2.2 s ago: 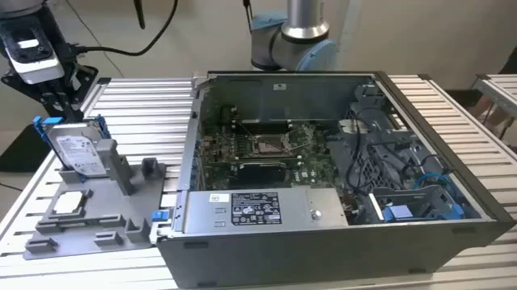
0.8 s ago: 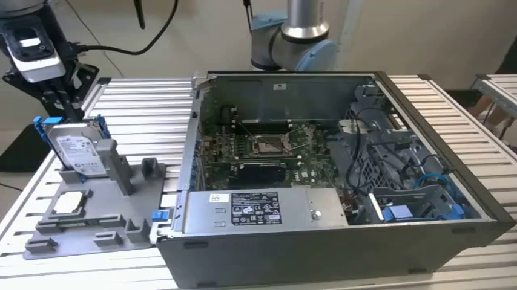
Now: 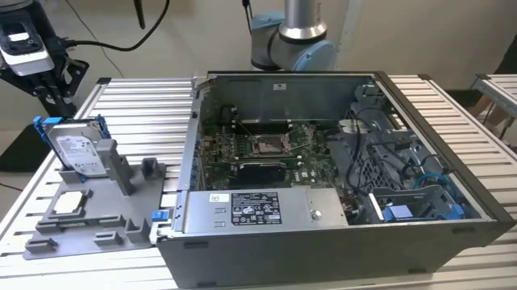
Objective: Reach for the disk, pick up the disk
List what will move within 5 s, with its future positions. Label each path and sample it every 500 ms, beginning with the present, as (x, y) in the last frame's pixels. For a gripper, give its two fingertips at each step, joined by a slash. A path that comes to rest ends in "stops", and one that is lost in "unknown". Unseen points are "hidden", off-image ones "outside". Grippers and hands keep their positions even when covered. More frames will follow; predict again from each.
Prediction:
gripper: (78, 122)/(78, 122) (63, 123)/(63, 123) (50, 124)/(50, 124) stops

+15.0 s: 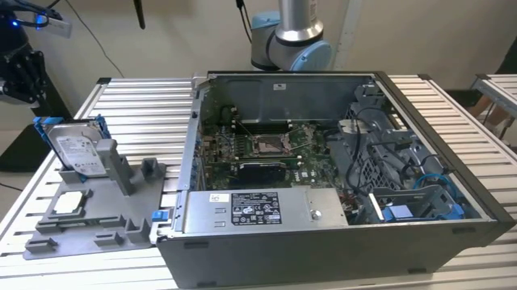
gripper: (51, 125)/(51, 125) (52, 116)/(47, 130) (54, 103)/(42, 137) (55, 104)/(44, 136) (56, 107)/(48, 139) (59, 111)/(51, 143) (62, 114)/(52, 147) (65, 118)/(54, 151) (68, 121)/(56, 154) (70, 125)/(59, 158) (73, 128)/(62, 161)

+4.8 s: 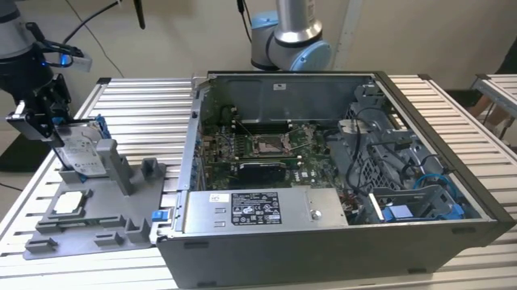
gripper: (72, 127)/(61, 160) (74, 130)/(63, 163) (76, 134)/(65, 167) (78, 136)/(68, 169) (80, 137)/(69, 170) (79, 146)/(73, 165) (77, 157)/(77, 157) stops

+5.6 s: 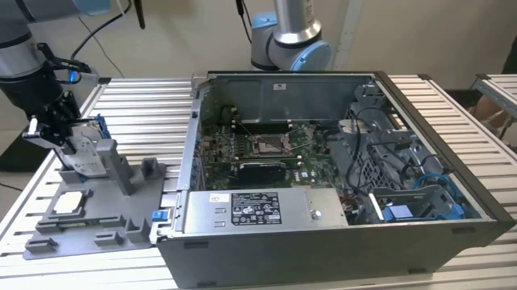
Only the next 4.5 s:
hard disk in blue caddy: (82, 148) (82, 149) (82, 149) (82, 149) (82, 149) (81, 148) (80, 145) (78, 141) stops
gripper: (77, 157)/(77, 157) (77, 158)/(77, 158) (77, 158)/(77, 158) (77, 158)/(77, 158) (77, 158)/(77, 158) (77, 158)/(77, 158) (75, 155)/(75, 155) (73, 151)/(73, 151) stops

